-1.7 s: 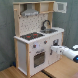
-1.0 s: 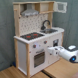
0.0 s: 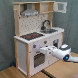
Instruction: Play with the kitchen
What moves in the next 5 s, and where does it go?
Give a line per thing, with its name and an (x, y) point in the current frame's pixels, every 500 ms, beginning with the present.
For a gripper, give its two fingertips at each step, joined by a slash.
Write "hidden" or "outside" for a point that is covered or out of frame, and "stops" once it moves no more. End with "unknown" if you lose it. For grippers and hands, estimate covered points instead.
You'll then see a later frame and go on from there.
white robot gripper: (40, 47)/(46, 46) (38, 47)/(44, 45) (36, 47)/(41, 45) (34, 47)/(39, 45) (31, 47)/(37, 45) (32, 47)/(36, 45) (33, 46)/(36, 46) (33, 46)/(35, 46) (33, 46)/(35, 46) (33, 46)/(35, 47) (33, 46)/(35, 47)

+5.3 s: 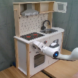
white robot gripper: (34, 46)/(35, 47) (34, 45)/(35, 47) (34, 45)/(35, 48) (34, 45)/(35, 48) (35, 44)/(37, 50) (38, 43)/(40, 49) (41, 43)/(43, 49) (42, 39)/(44, 45) (44, 35)/(46, 41) (47, 31)/(49, 37) (49, 27)/(52, 33)

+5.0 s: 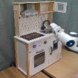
white robot gripper: (49, 27)/(52, 33) (54, 24)/(56, 30) (58, 20)/(60, 26) (64, 16)/(66, 22) (70, 13)/(72, 19) (74, 11)/(76, 17) outside outside outside outside outside

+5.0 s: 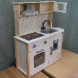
white robot gripper: outside outside outside outside outside outside outside (75, 8)/(75, 9) (72, 7)/(72, 8) (68, 7)/(68, 8) (64, 7)/(64, 8)

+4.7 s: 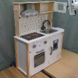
white microwave door with window: (60, 7) (58, 7) (56, 7) (54, 8) (51, 8) (49, 7) (47, 7) stops
white robot gripper: (67, 7)/(67, 8) (63, 7)/(63, 8) (59, 7)/(59, 8) (55, 7)/(55, 8) (51, 7)/(51, 8) (48, 7)/(48, 8) (45, 7)/(45, 9) (44, 7)/(44, 9) (46, 7)/(46, 10) (47, 6)/(48, 10) (50, 6)/(51, 11)

